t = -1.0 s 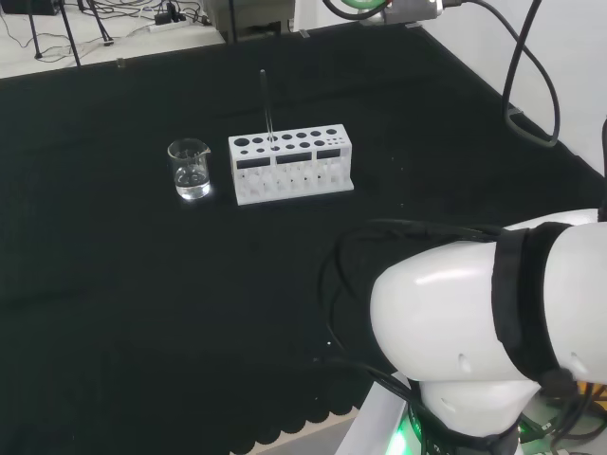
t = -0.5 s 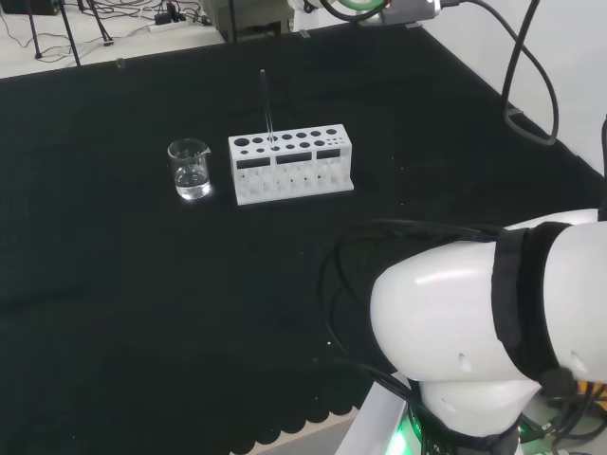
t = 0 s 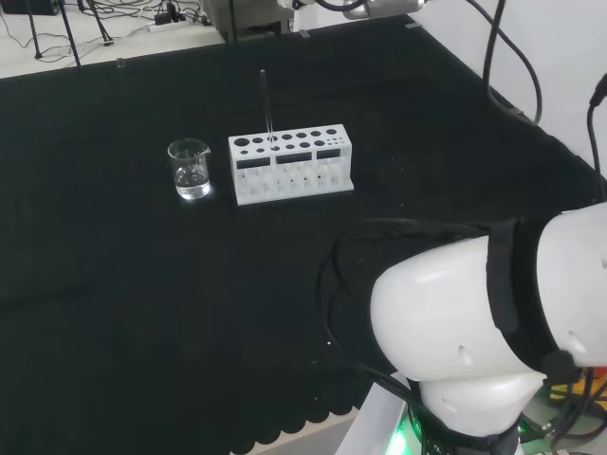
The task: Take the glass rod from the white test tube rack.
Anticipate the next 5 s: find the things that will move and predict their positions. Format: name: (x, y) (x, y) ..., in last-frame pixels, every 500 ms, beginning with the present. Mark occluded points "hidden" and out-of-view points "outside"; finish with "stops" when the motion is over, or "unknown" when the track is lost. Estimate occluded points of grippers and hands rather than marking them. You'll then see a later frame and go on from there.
robot's hand: outside outside outside outside outside outside (244, 11) (252, 32) (259, 46) (263, 59) (261, 72)

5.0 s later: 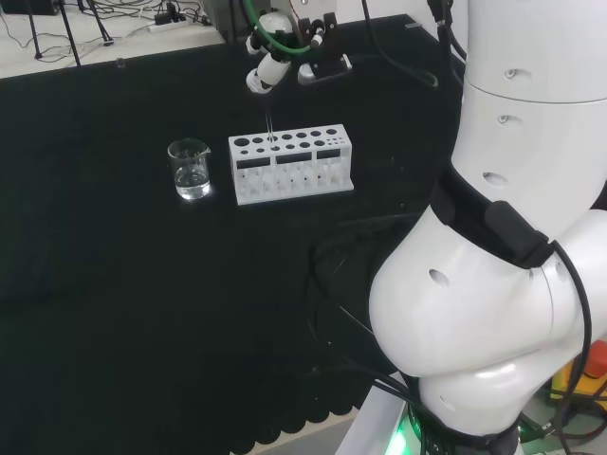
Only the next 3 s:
clear glass rod: (269, 123) (269, 123) (269, 123) (271, 123) (270, 121) (268, 96) (269, 73)
robot's hand: (261, 72) (280, 93) (268, 93) (271, 96) (271, 93) (280, 70) (283, 41)

